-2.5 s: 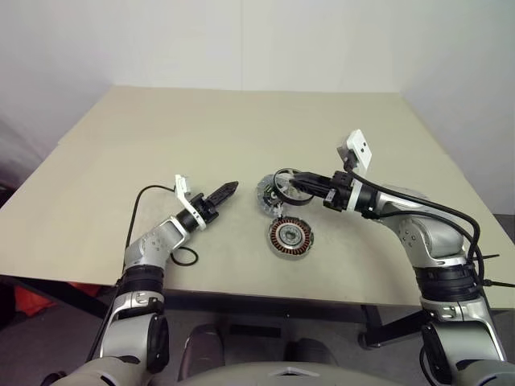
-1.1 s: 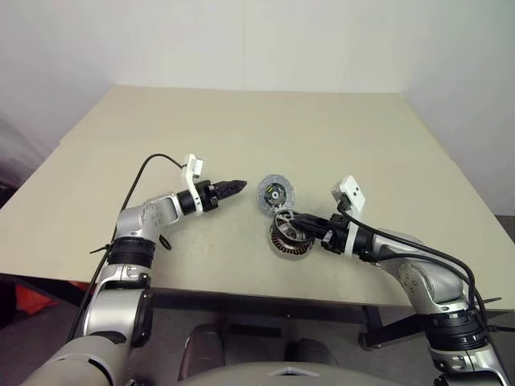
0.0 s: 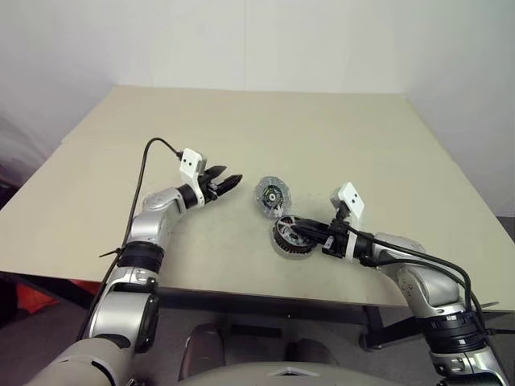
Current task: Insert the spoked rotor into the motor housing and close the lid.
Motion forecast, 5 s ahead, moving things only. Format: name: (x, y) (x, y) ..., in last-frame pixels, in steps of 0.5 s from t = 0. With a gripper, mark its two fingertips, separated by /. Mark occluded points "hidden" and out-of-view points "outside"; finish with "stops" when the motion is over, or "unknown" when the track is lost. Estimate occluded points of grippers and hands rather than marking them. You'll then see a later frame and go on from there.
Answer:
spoked rotor: (294, 232) (295, 234) (295, 235) (295, 235) (295, 235) (295, 235) (295, 235) (293, 233) (291, 231) (281, 221) (285, 206)
round motor housing: (294, 237) (294, 237) (294, 237) (294, 237) (294, 237) (294, 237) (294, 237) (292, 236) (291, 235) (281, 224) (284, 209)
round gray motor lid: (272, 197) (272, 197) (272, 197) (272, 197) (272, 197) (272, 197) (272, 197) (272, 195) (271, 192) (278, 185) (306, 190)
left gripper: (242, 175)/(227, 166) (242, 175)/(227, 166) (244, 175)/(228, 166) (240, 174)/(225, 165) (239, 173)/(224, 164) (243, 172)/(227, 164) (245, 173)/(229, 164) (244, 173)/(228, 164) (243, 172)/(227, 163) (240, 175)/(224, 167) (233, 181)/(217, 173)
right gripper: (294, 220)/(291, 228) (301, 215)/(299, 221) (311, 209)/(309, 213) (294, 224)/(293, 227) (294, 228)/(295, 236) (301, 229)/(306, 246) (306, 230)/(315, 255) (302, 231)/(309, 254) (298, 231)/(303, 254) (281, 231)/(284, 240) (273, 208)/(280, 217)

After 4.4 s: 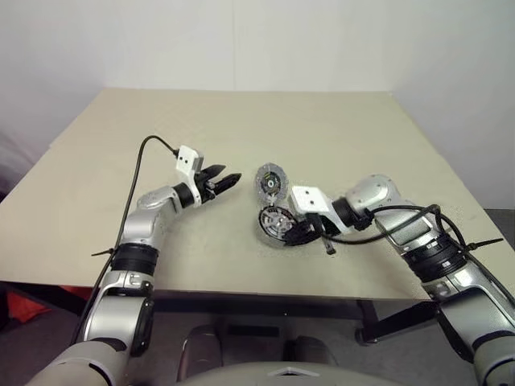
spoked rotor: (279, 224) (287, 209) (277, 195) (267, 193) (265, 195) (264, 194) (263, 194) (263, 194) (263, 194) hidden hidden
round motor housing: (279, 227) (286, 212) (276, 198) (267, 196) stops
round gray motor lid: (271, 183) (306, 191) (305, 190) (301, 184) (301, 180) (303, 181) (303, 181) (295, 178) (278, 183) (266, 193) (266, 195)
left gripper: (241, 174)/(226, 166) (234, 180)/(217, 172) (231, 183)/(214, 175) (229, 184)/(212, 176) (232, 186)/(217, 178) (235, 188)/(222, 178) (237, 188)/(224, 178) (234, 186)/(221, 176) (219, 168)/(205, 160) (221, 158)/(206, 151) (232, 160)/(216, 153)
right gripper: (282, 236)/(285, 245) (275, 212)/(282, 221) (263, 192)/(271, 202) (250, 176)/(256, 181) (279, 162)/(291, 159) (326, 164)/(332, 170) (334, 176)/(336, 185) (310, 169)/(313, 176) (274, 174)/(280, 180) (259, 184)/(266, 191) (261, 176)/(268, 173)

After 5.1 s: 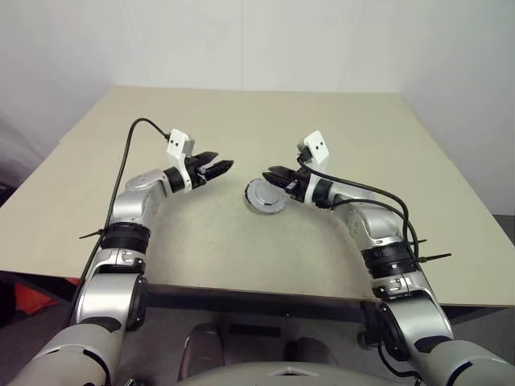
left gripper: (234, 161)/(219, 154) (233, 165)/(217, 157) (229, 166)/(214, 157) (225, 166)/(210, 158) (223, 168)/(208, 161) (221, 170)/(206, 164) stops
right gripper: (262, 174)/(269, 168) (253, 194)/(271, 176) (255, 194)/(270, 179) (254, 193)/(269, 178) stops

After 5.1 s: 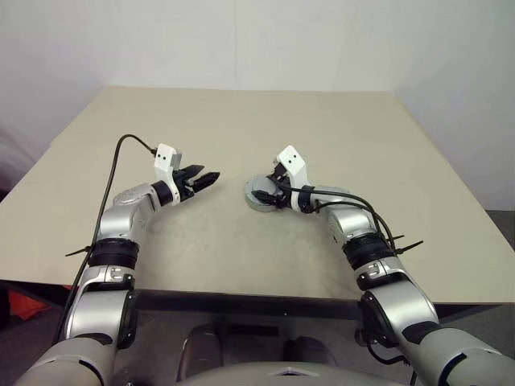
round motor housing: (263, 195) (266, 197) (268, 199) (270, 200) (273, 201) (276, 203) (278, 207) stops
round gray motor lid: (264, 191) (267, 192) (269, 193) (271, 194) (273, 196) (276, 198) (278, 203) stops
left gripper: (220, 173)/(204, 166) (220, 173)/(204, 166) (220, 173)/(204, 166) (220, 173)/(204, 166) (220, 173)/(204, 166) (220, 173)/(204, 166) (220, 173)/(204, 166) (224, 173)/(208, 166) (271, 183)/(256, 182) (285, 186)/(269, 185) (286, 186)/(272, 188)
right gripper: (251, 191)/(267, 176) (255, 194)/(270, 178) (257, 193)/(272, 179) (260, 197)/(273, 181) (262, 200)/(275, 182) (265, 202)/(277, 183) (268, 207)/(278, 187) stops

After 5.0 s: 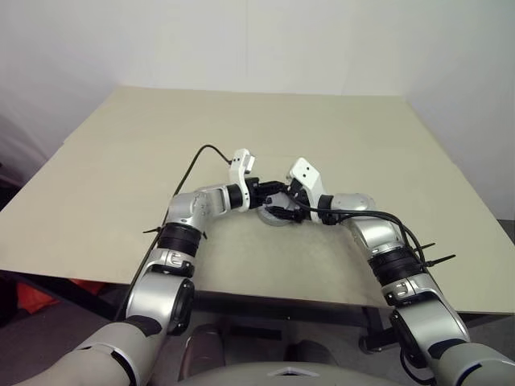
round motor housing: (276, 207) (276, 207) (276, 207) (276, 209) (276, 209) (275, 209) (273, 208) (267, 207) (259, 207) (253, 205) (253, 203)
round gray motor lid: (277, 203) (277, 203) (277, 203) (277, 205) (277, 205) (276, 205) (274, 204) (268, 203) (260, 203) (254, 200) (253, 198)
left gripper: (286, 186)/(272, 188) (279, 197)/(272, 199) (278, 200)/(271, 203) (281, 202)/(273, 204) (281, 202)/(272, 205) (280, 203)/(271, 205) (276, 202)/(268, 205) (271, 199)/(263, 202) (267, 195)/(259, 199) (267, 190)/(259, 195) (267, 188)/(259, 195)
right gripper: (264, 208)/(278, 188) (262, 208)/(277, 188) (263, 209)/(279, 187) (279, 207)/(293, 185) (298, 192)/(311, 184) (297, 194)/(306, 202) (276, 196)/(288, 209) (269, 194)/(280, 210) (262, 195)/(273, 210) (264, 197)/(271, 206) (264, 191)/(271, 201)

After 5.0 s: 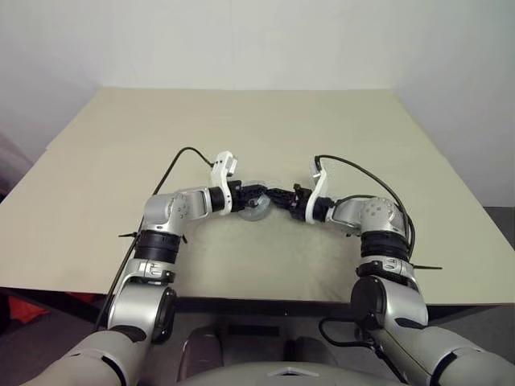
round motor housing: (253, 203) (255, 181) (256, 157) (252, 156) (247, 157) (243, 158) (242, 158) (244, 159) (231, 160) (200, 166) (173, 178)
round gray motor lid: (253, 198) (254, 176) (255, 151) (251, 150) (247, 151) (243, 152) (242, 154) (244, 155) (231, 156) (200, 161) (173, 173)
left gripper: (267, 188)/(259, 195) (262, 183)/(255, 188) (257, 178)/(252, 182) (244, 165)/(240, 174) (240, 155)/(235, 170) (235, 146)/(231, 166) (245, 149)/(240, 166) (242, 146)/(237, 164) (227, 147)/(224, 164) (194, 151)/(194, 168) (165, 161)/(167, 180)
right gripper: (264, 191)/(271, 201) (267, 171)/(271, 183) (270, 150)/(271, 163) (266, 147)/(268, 162) (262, 147)/(264, 162) (257, 146)/(261, 162) (257, 148)/(261, 162) (258, 147)/(261, 164) (262, 142)/(267, 161) (267, 139)/(273, 156) (266, 144)/(272, 161)

